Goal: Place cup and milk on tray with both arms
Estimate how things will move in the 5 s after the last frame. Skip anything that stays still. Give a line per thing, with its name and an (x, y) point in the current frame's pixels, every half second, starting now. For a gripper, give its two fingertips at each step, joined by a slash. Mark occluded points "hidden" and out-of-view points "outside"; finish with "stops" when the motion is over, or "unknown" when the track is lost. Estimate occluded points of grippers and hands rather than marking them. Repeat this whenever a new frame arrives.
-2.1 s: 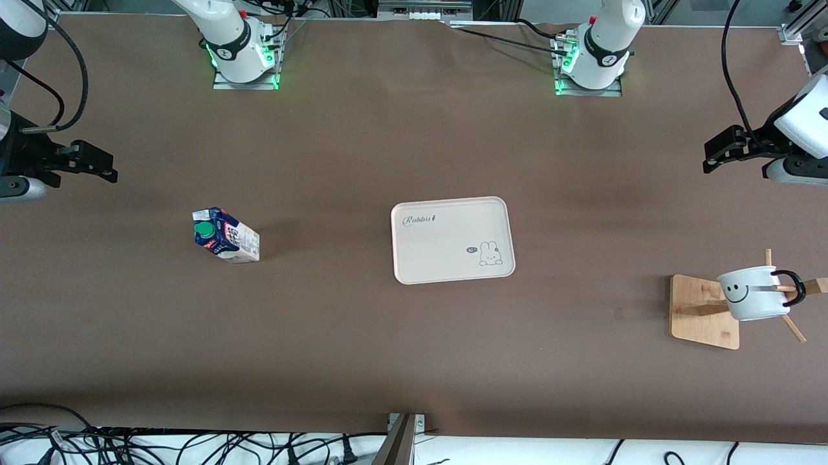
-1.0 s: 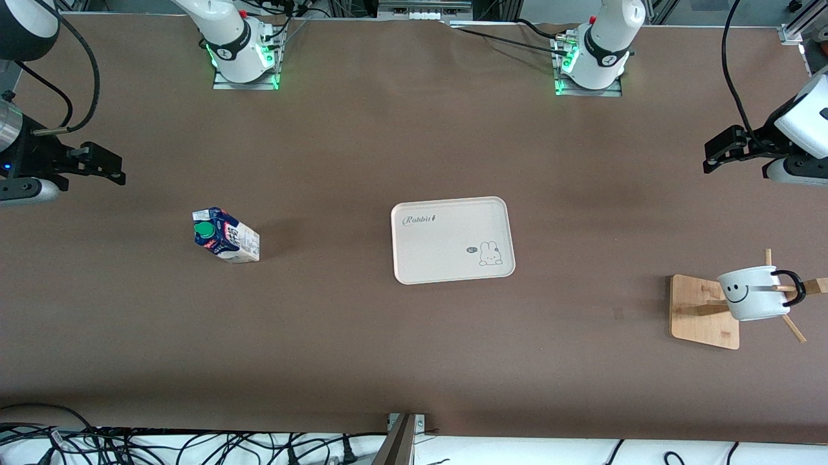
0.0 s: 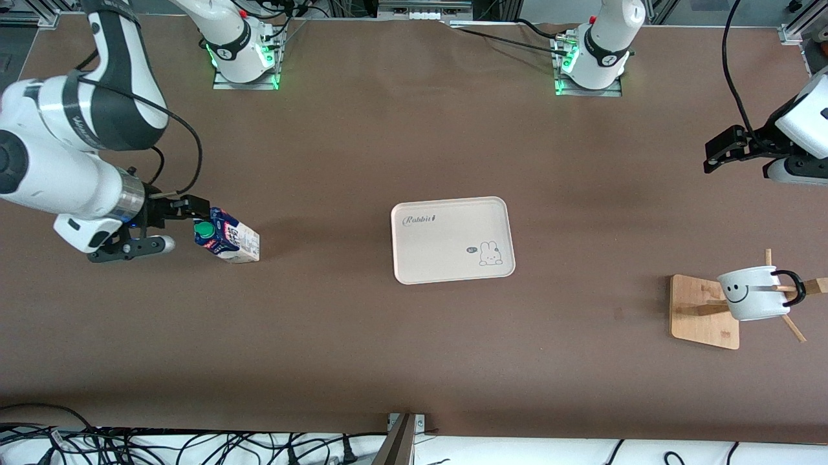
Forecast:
blue and white milk carton: (226, 235) (226, 235) (226, 235) (227, 237) (250, 234) (320, 217) (388, 203) (409, 207) stops
robot's right gripper: (162, 222)/(204, 216) (182, 226)/(221, 222) (193, 226)/(228, 223) (203, 226)/(224, 224) (218, 224)/(240, 224) (306, 202)/(328, 201) (381, 186)/(402, 185) (395, 197)/(416, 195) (395, 203)/(417, 202) (386, 208)/(424, 205) (323, 222)/(367, 224)

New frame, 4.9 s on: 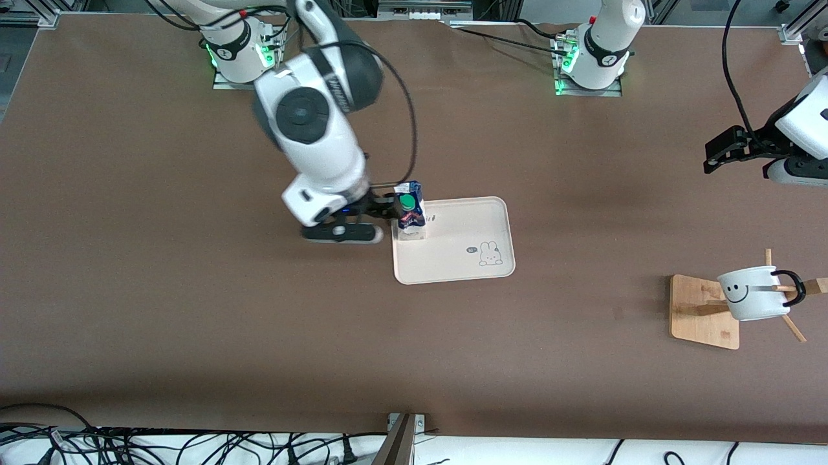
robot's left gripper: (708, 169)/(762, 173) (708, 169)/(762, 174) (708, 169)/(762, 174) (707, 169)/(762, 174) (708, 169)/(762, 174) (718, 170)/(772, 173) (725, 185)/(778, 186) (736, 199)/(789, 199) (740, 204)/(792, 203) (746, 207)/(798, 206) (746, 208)/(799, 206)
robot's right gripper: (346, 220)/(389, 222) (214, 213)/(260, 214) (108, 167)/(153, 168) (112, 151)/(158, 150) (91, 149)/(141, 148) (82, 144)/(134, 144) stops

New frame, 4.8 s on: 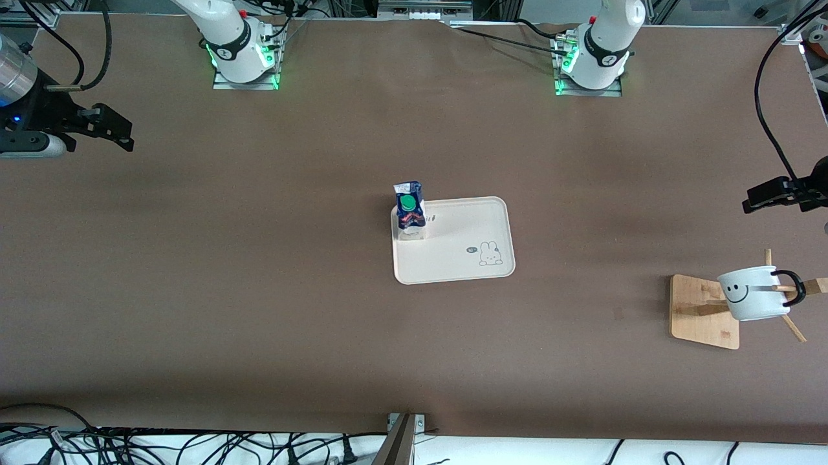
white smiley mug: (758, 293) (758, 293) (758, 293) (758, 293) (758, 293) (758, 293) (759, 291) (759, 287) (755, 287) (747, 286) (738, 284)
robot's left gripper: (746, 208)/(799, 206) (747, 210)/(800, 208) (755, 252)/(805, 248) (761, 264)/(791, 249) (755, 272)/(769, 253) (745, 285)/(751, 266) (746, 286)/(751, 274) (744, 287)/(746, 284) (743, 287)/(744, 286) (733, 286)/(734, 284) (721, 280)/(722, 279)

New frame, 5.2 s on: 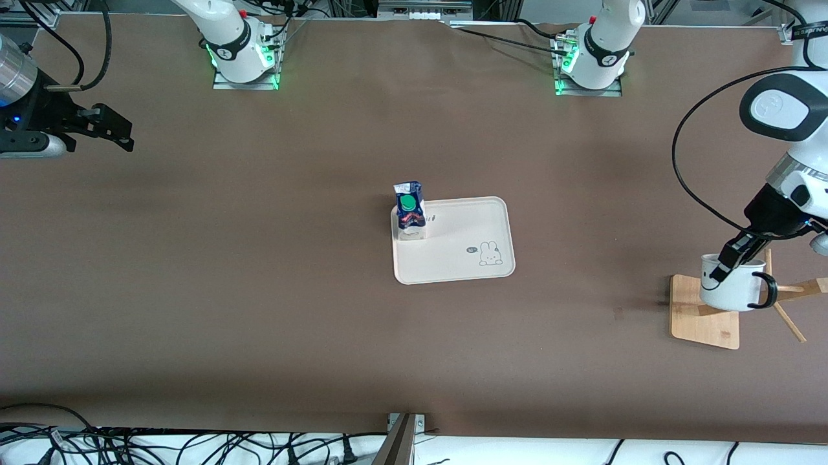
white smiley mug: (735, 283) (713, 275) (692, 266) (625, 230) (566, 208) (523, 213) hidden hidden (485, 216) stops
robot's left gripper: (717, 279)/(719, 278) (716, 277)/(719, 277) (677, 263)/(679, 262) (611, 224)/(615, 223) (552, 200)/(556, 199) (497, 217)/(501, 216) (468, 217)/(471, 217) (459, 214)/(469, 212) (454, 224)/(488, 216) (502, 217)/(542, 207) (602, 216)/(647, 209)

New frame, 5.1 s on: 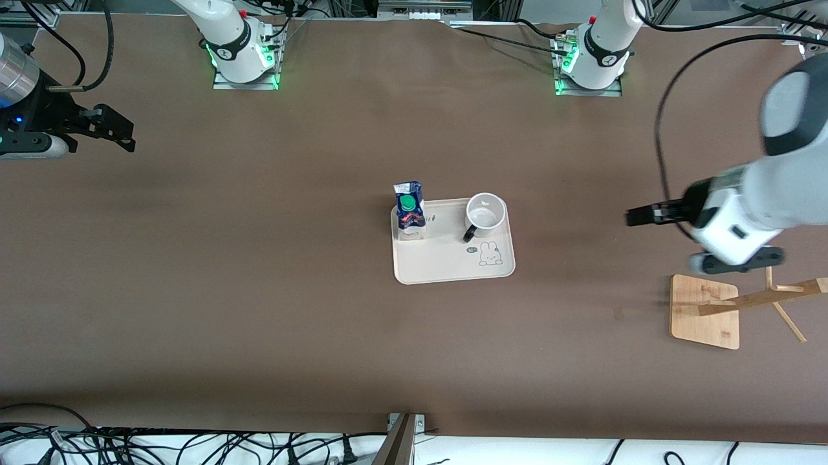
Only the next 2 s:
robot's left gripper: (631, 218)/(675, 213) (660, 193)/(706, 191) (678, 190)/(728, 195) (712, 184)/(766, 192) (714, 176)/(768, 183)

